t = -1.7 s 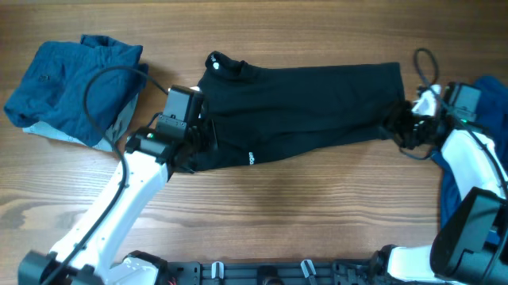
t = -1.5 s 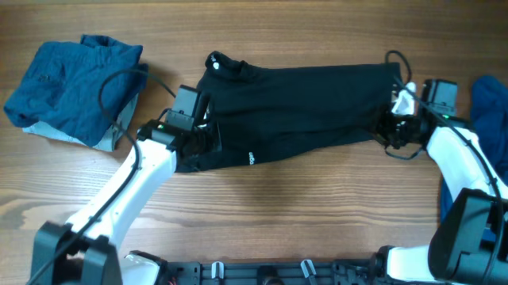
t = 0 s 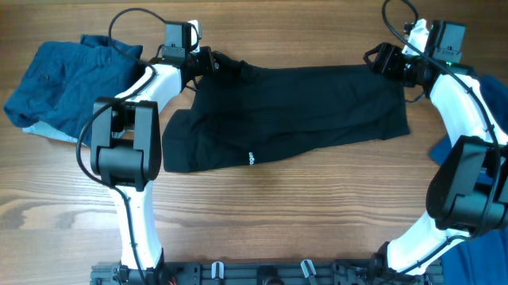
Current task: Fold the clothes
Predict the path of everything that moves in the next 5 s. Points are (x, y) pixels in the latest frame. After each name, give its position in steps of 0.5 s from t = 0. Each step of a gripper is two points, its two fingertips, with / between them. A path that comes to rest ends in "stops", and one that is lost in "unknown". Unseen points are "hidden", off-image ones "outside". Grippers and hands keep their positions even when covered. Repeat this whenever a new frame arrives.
robot's left gripper: (208, 59)/(208, 59) (204, 68)/(204, 68) (211, 58)/(211, 58) (211, 61)/(211, 61) (207, 62)/(207, 62) (197, 98)/(197, 98) (211, 88)/(226, 87) (217, 98)/(217, 98) (200, 105)/(226, 102) (209, 102)/(221, 101) (214, 103)/(214, 103)
robot's right gripper: (366, 57)/(387, 67) (401, 55)/(421, 65) (383, 62)/(400, 71) (384, 64)/(391, 68) (394, 59)/(395, 60) (405, 70)/(405, 70) (407, 67)/(407, 68) stops

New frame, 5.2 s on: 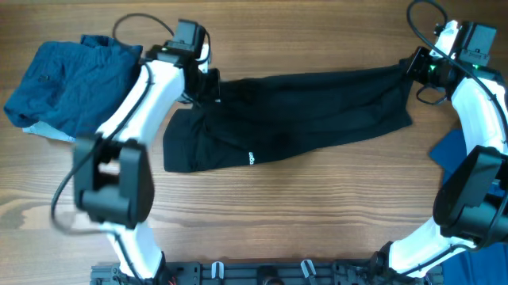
black t-shirt: (284, 117) (283, 124) (276, 133) (276, 131) (276, 131) (276, 131) (276, 133) (276, 133) (276, 133) (276, 133) (306, 122)
robot's left gripper: (212, 94)/(212, 94) (196, 108)/(196, 108) (192, 142)/(192, 142) (187, 145)/(208, 143) (182, 142)/(209, 137) (184, 137)/(215, 132) (184, 134)/(216, 129) (183, 134)/(216, 129) (188, 130)/(221, 124) (170, 112)/(212, 106) (164, 120)/(206, 113)
robot's right gripper: (408, 63)/(408, 63) (406, 70)/(406, 70) (412, 89)/(412, 89) (406, 90)/(419, 99) (400, 74)/(423, 86) (394, 91)/(401, 96) (407, 107)/(413, 110) (412, 98)/(434, 109) (393, 106)/(416, 115) (402, 117)/(402, 118) (431, 82)/(431, 83)

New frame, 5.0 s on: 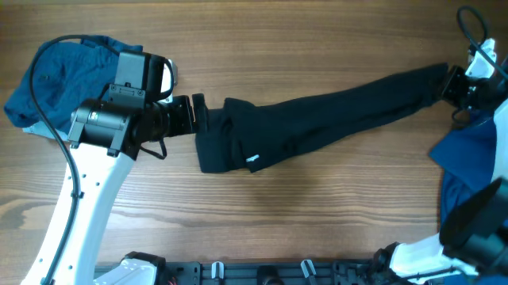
black t-shirt: (306, 122) (283, 129) (272, 131) (268, 131) (272, 131) (279, 131) (279, 131) (279, 135) (267, 141) (231, 120) (260, 131)
robot's left gripper: (164, 120)/(206, 113) (165, 120)/(207, 114) (165, 120)/(208, 114) (166, 128)/(208, 121) (197, 157)/(230, 145) (224, 134)/(251, 123) (219, 140)/(242, 129) (237, 141)/(260, 139) (224, 151)/(224, 151) (202, 101)/(202, 101) (264, 111)/(264, 111)
robot's right gripper: (431, 82)/(431, 83) (353, 99)/(353, 99) (303, 125)/(317, 126) (312, 114)/(333, 115) (326, 114)/(346, 118) (327, 114)/(348, 118) (327, 115)/(348, 119) (327, 115)/(348, 119) (327, 115)/(348, 119) (326, 114)/(348, 119) (326, 117)/(349, 126)

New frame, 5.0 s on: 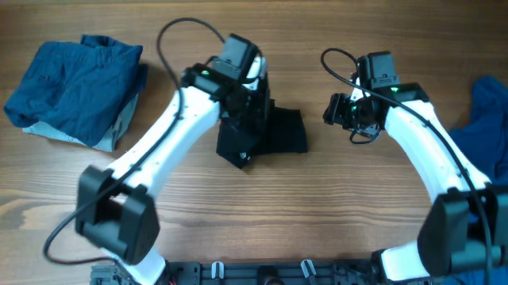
black t-shirt: (260, 131) (267, 130) (263, 130) (261, 132) (262, 132) (264, 132) (252, 120) (173, 68) (61, 59) (30, 22) (35, 48)
robot's left gripper: (264, 111)/(264, 111) (291, 126)/(309, 127) (233, 92)/(246, 90) (234, 120)/(235, 120) (222, 125)/(230, 123) (205, 140)/(231, 126) (244, 138)/(246, 137) (170, 79)/(172, 79) (45, 67)/(46, 66) outside (41, 37)/(41, 37)
robot's right gripper: (326, 117)/(349, 126) (325, 123)/(348, 132) (306, 118)/(322, 121) (272, 136)/(280, 133) (289, 142)/(297, 143) (292, 124)/(313, 121) (293, 126)/(313, 123) (294, 128)/(314, 125) (295, 132)/(315, 130) (294, 129)/(315, 127) (294, 133)/(314, 133)

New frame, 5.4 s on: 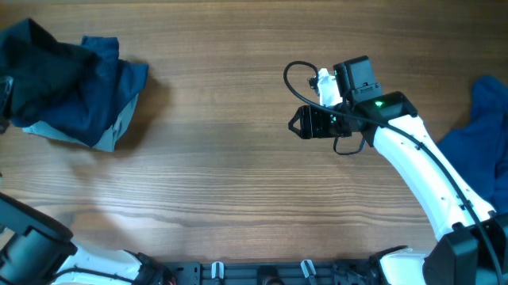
black t-shirt: (38, 69) (54, 99) stops
robot's left gripper: (16, 81)/(15, 80) (67, 136)/(59, 114) (20, 121)/(36, 94) (144, 82)/(193, 89) (156, 98)/(207, 108) (156, 97)/(207, 107) (156, 97)/(207, 107) (156, 98)/(207, 107) (156, 98)/(207, 107) (156, 99)/(207, 109) (115, 85)/(168, 93)
robot's right gripper: (291, 126)/(311, 125) (291, 127)/(311, 126) (291, 126)/(311, 124) (330, 82)/(374, 69) (348, 119)/(397, 107) (368, 108)/(413, 118) (357, 142)/(400, 143) (348, 152)/(385, 151) (348, 147)/(382, 146) stops

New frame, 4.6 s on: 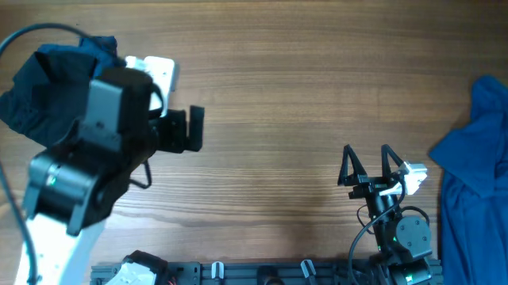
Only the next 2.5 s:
robot's left gripper: (149, 103)/(201, 112) (115, 98)/(168, 108) (116, 135)/(168, 147) (128, 138)/(174, 145) (140, 150)/(181, 153) (140, 150)/(181, 153)

